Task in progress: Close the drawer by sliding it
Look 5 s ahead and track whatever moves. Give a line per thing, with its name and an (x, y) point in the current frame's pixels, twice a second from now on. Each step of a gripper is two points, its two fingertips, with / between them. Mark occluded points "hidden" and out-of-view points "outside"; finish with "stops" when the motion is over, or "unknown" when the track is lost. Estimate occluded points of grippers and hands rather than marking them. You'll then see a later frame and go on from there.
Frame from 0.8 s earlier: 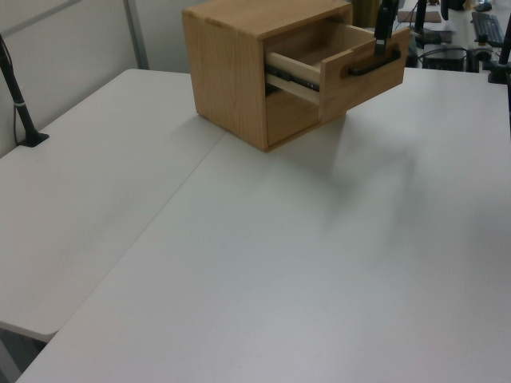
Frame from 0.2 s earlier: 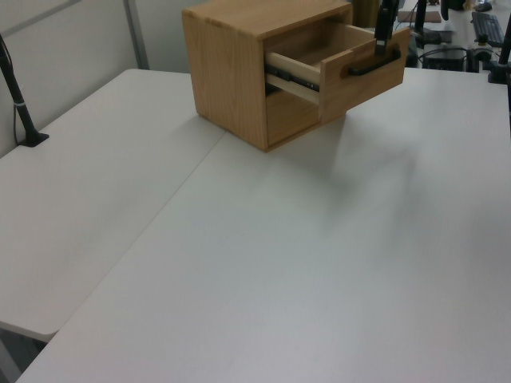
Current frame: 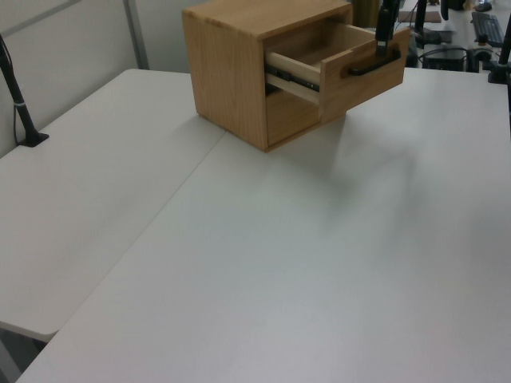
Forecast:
wooden drawer with black handle: (337, 65) (337, 65) (337, 65) (333, 64) (325, 61) (298, 50) (285, 45) stops
gripper: (386, 40)/(379, 55) (396, 45)/(392, 61) (407, 57)/(403, 64) (395, 75)/(395, 75) (371, 74)/(371, 74) (344, 58)/(344, 59) (326, 53)/(326, 53) (332, 54)/(332, 54) (369, 53)/(368, 54) (385, 39)/(375, 48) (386, 46)/(374, 61)

